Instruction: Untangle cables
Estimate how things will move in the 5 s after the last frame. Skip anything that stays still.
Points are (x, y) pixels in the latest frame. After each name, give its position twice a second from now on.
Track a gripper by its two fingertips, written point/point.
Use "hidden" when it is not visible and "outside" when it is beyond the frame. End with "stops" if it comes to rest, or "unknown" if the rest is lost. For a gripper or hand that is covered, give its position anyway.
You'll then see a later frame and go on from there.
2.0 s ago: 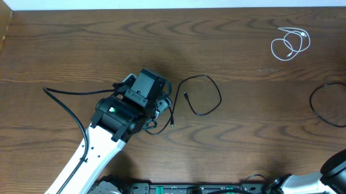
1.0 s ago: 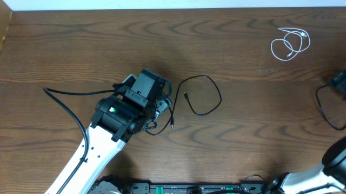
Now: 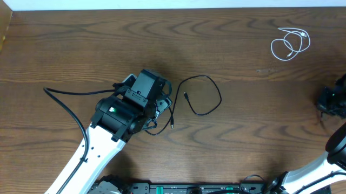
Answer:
white cable: (291, 43) (291, 43) (291, 43) (291, 43) (291, 43) (291, 43) (290, 42) (288, 41) (307, 42) (343, 48) (343, 48)
robot's right gripper: (322, 109)/(323, 110) outside outside outside (342, 71)/outside (285, 30)/(306, 38) (292, 40)/(317, 45) (301, 40)/(301, 40) (340, 32)/(340, 32) outside (331, 38)/outside

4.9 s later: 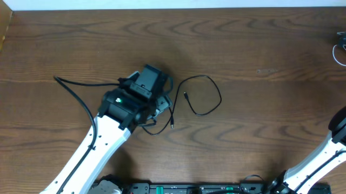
black USB cable: (181, 105) (181, 105) (181, 105) (181, 105) (181, 105) (181, 105) (183, 103) (196, 89) (232, 49) (234, 50) (291, 46)
robot's left gripper: (146, 111)/(164, 99) (121, 114)/(138, 101) (102, 124)/(117, 108) (96, 127)/(110, 109) stops
robot's right gripper: (342, 37)/outside (280, 45)/(291, 60) (195, 64)/(211, 69) (164, 96)/(185, 94) (167, 102)/(184, 102) (172, 101)/(183, 102) (179, 101)/(179, 101) (191, 67)/(191, 67) (241, 27)/(241, 27) (245, 16)/(245, 16) (303, 13)/(303, 13)

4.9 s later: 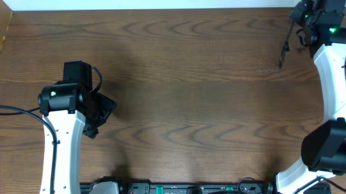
black USB cable: (290, 45) (294, 50) (296, 53) (298, 57) (299, 58) (299, 58) (300, 58) (302, 47) (300, 51) stops
robot's left gripper: (97, 128)/(110, 110) (97, 128)/(110, 110) (97, 128)/(110, 110) (97, 128)/(110, 110) (97, 129)/(110, 111) (97, 129)/(110, 111) (97, 129)/(110, 111) (97, 129)/(110, 111) (101, 126)/(115, 110) (104, 124)/(121, 112) (102, 142)/(126, 127)
robot's right gripper: (306, 9)/(306, 9) (313, 19)/(313, 19) (296, 40)/(296, 40) (293, 28)/(319, 37) (277, 63)/(304, 72) (268, 81)/(288, 88) (282, 80)/(282, 80) (297, 50)/(297, 50) (288, 56)/(312, 69) (296, 48)/(327, 62) (287, 103)/(323, 109)

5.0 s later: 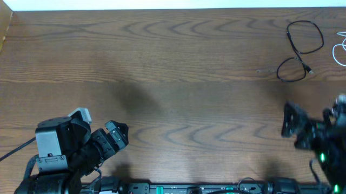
robot's right gripper: (287, 103)/(323, 109) (282, 130)/(317, 136) (282, 130)/(317, 136) (282, 133)/(318, 140) (265, 122)/(296, 123) (257, 113)/(286, 111) (255, 109)/(284, 105) stops

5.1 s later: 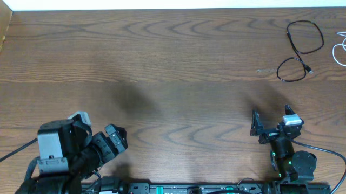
robot's left gripper: (99, 147)/(124, 131) (104, 119)/(135, 124) (108, 107)/(138, 115) (108, 106)/(136, 110) (98, 111)/(125, 108) stops

